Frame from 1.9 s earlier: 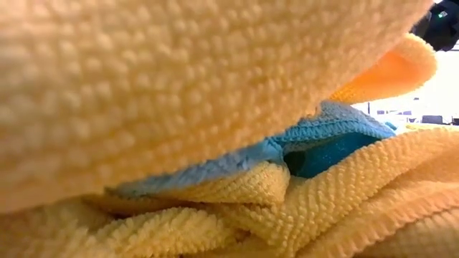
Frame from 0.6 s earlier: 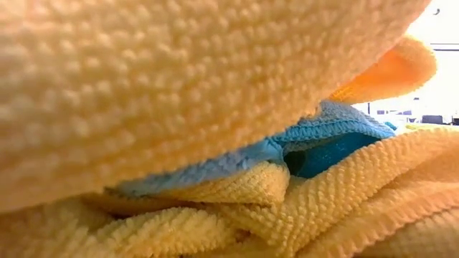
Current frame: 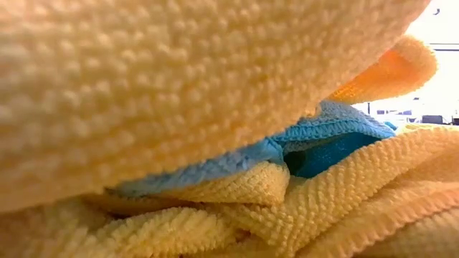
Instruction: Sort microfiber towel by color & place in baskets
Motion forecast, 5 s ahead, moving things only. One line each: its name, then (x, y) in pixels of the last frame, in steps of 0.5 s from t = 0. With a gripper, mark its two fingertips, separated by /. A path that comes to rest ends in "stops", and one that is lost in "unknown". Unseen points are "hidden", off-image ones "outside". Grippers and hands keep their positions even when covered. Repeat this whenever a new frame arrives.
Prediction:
robot's left gripper: (150, 61)/(147, 57) (150, 61)/(147, 57) (146, 65)/(144, 60) (147, 65)/(145, 60) (147, 65)/(144, 60) (147, 64)/(145, 59) (147, 64)/(145, 59) (147, 64)/(145, 59) (154, 60)/(154, 55) (173, 41)/(171, 33) (200, 43)/(196, 32)
robot's right gripper: (245, 110)/(246, 110) (249, 97)/(249, 98) (275, 13)/(275, 13) (340, 11)/(340, 11) (361, 58)/(361, 58) (335, 111)/(335, 111) (343, 153)/(343, 153) (337, 146)/(345, 147) (345, 107)/(353, 109) (339, 91)/(344, 94) (336, 83)/(340, 87)

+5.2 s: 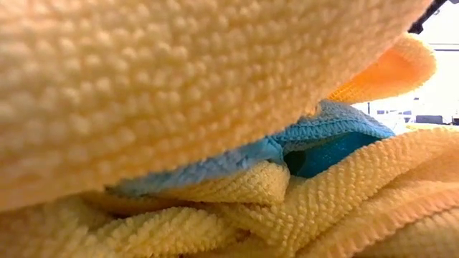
yellow towel with white tag: (194, 90) (191, 90) (189, 91) (184, 92) (178, 93) (138, 62) (161, 40) (215, 37) (241, 66) hidden hidden
robot's left gripper: (198, 63)/(191, 50) (180, 72)/(179, 71) outside (128, 43)/(118, 27) (87, 85)/(85, 83) outside outside outside (236, 16)/(236, 16) (227, 82)/(227, 82) (234, 126)/(238, 125)
robot's right gripper: (338, 81)/(341, 85) (337, 80)/(341, 84) (337, 93)/(340, 97) (344, 83)/(346, 88) (348, 88)/(350, 94) (346, 95)/(348, 100) (347, 95)/(349, 100) (347, 96)/(349, 100) (348, 97)/(350, 102) (349, 98)/(351, 102) (350, 100)/(352, 104)

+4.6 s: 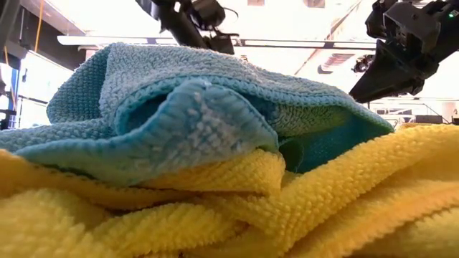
robot's left gripper: (230, 92)/(230, 92) (232, 133)/(237, 132) (230, 122)/(235, 121) (201, 105)/(205, 103) (200, 113)/(200, 113) (236, 84)/(236, 84) (242, 140)/(242, 140) (240, 127)/(242, 125) (222, 81)/(224, 78) (161, 69)/(160, 64) (141, 88)/(138, 85)
robot's right gripper: (349, 99)/(351, 103) (350, 101)/(352, 104) (350, 100)/(352, 104) (350, 101)/(352, 104) (350, 101)/(352, 104) (350, 101)/(352, 104) (350, 102)/(353, 105) (351, 102)/(353, 105) (351, 102)/(353, 106) (351, 102)/(353, 105) (342, 64)/(343, 69)

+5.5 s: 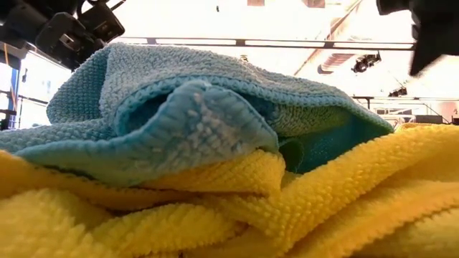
yellow microfiber towel: hidden hidden hidden hidden (332, 80) (252, 63) hidden hidden hidden hidden hidden
robot's right gripper: (416, 77)/(416, 77) outside (457, 155)/(456, 155) (426, 164)/(426, 163) (318, 54)/(318, 54) (242, 49)/(242, 49) (234, 115)/(234, 115) (222, 145)/(223, 145) (224, 124)/(230, 126) (250, 87)/(255, 90) (329, 84)/(332, 91)

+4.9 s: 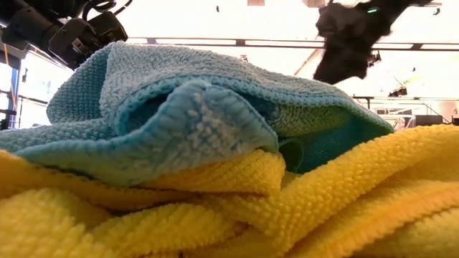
blue microfiber towel: hidden hidden hidden hidden (147, 64) (218, 58) (268, 52) (294, 47) (314, 52) (339, 57) (337, 75)
robot's left gripper: (145, 88)/(143, 84) (128, 93)/(128, 90) (81, 149)/(81, 149) (93, 167)/(93, 167) (151, 63)/(151, 63) (225, 24)/(225, 24) (292, 21)/(292, 21) outside (279, 23)/(282, 18) (252, 51)/(254, 48) (204, 50)/(205, 45)
robot's right gripper: (313, 83)/(317, 90) (371, 112)/(372, 119) (368, 113)/(370, 119) (368, 113)/(370, 119) (341, 87)/(344, 93) (300, 1)/(300, 12) (294, 27)/(296, 34) (294, 45)/(294, 48) (306, 42)/(306, 42) (343, 42)/(343, 42) (340, 62)/(340, 62)

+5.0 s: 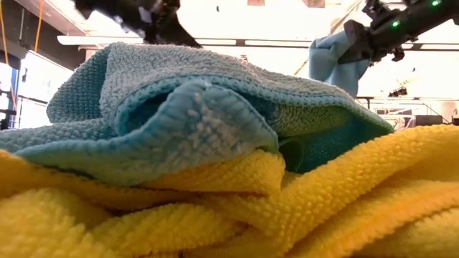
blue microfiber towel: (337, 75) (353, 93) hidden hidden (366, 118) (365, 120) hidden hidden hidden hidden hidden
robot's left gripper: (204, 50)/(205, 45) (186, 63)/(186, 58) (177, 71)/(177, 67) (172, 77)/(172, 73) stops
robot's right gripper: (340, 62)/(340, 62) (350, 86)/(350, 86) (349, 136)/(350, 136) (341, 143)/(346, 142) (346, 107)/(352, 109) (347, 110)/(353, 110) (364, 109)/(372, 107) (339, 119)/(346, 119) (340, 158)/(348, 157) (340, 140)/(347, 139) (342, 111)/(350, 112)

